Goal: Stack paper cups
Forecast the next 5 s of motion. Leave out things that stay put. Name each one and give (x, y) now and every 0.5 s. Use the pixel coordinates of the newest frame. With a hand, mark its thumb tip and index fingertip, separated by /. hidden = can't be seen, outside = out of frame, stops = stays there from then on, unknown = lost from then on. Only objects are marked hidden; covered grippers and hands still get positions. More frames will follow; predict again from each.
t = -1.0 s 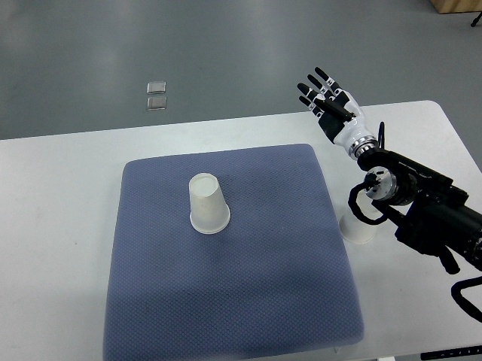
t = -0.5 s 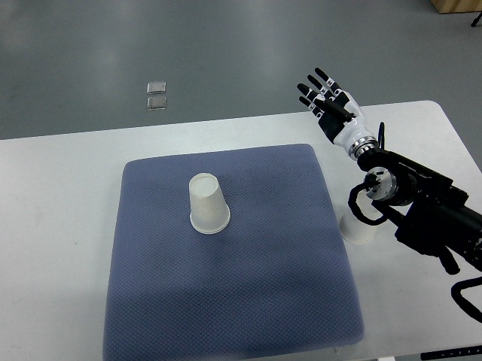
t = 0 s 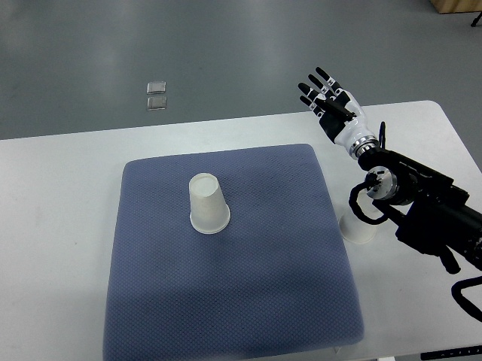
white paper cup: (362, 217) (362, 217) (362, 217) (362, 217) (362, 217) (362, 217) (362, 217) (362, 217) (363, 214) (358, 191) (326, 154)
black and white robot hand: (315, 100)/(317, 68) (317, 92)/(319, 60) (320, 85)/(326, 42) (349, 144)/(328, 92) (382, 212)/(334, 174) (385, 224)/(336, 194) (381, 229)/(334, 202) (375, 230)/(333, 207) (371, 224)/(342, 208) (367, 201)/(339, 188) (337, 164)/(306, 154)

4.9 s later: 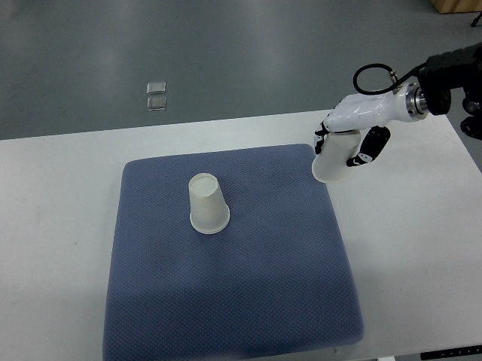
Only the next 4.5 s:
white paper cup: (337, 153) (264, 158) (220, 163) (211, 166) (207, 172) (207, 183) (208, 193) (208, 199) stops
black and white robot hand: (347, 164)/(317, 153) (276, 166)/(241, 161) (232, 170)/(197, 166) (222, 174)/(189, 169) (220, 176)/(184, 169) (222, 178)/(180, 168) (225, 180)/(176, 167) (223, 150)/(170, 126) (228, 88)/(202, 36) (249, 49)/(258, 5)

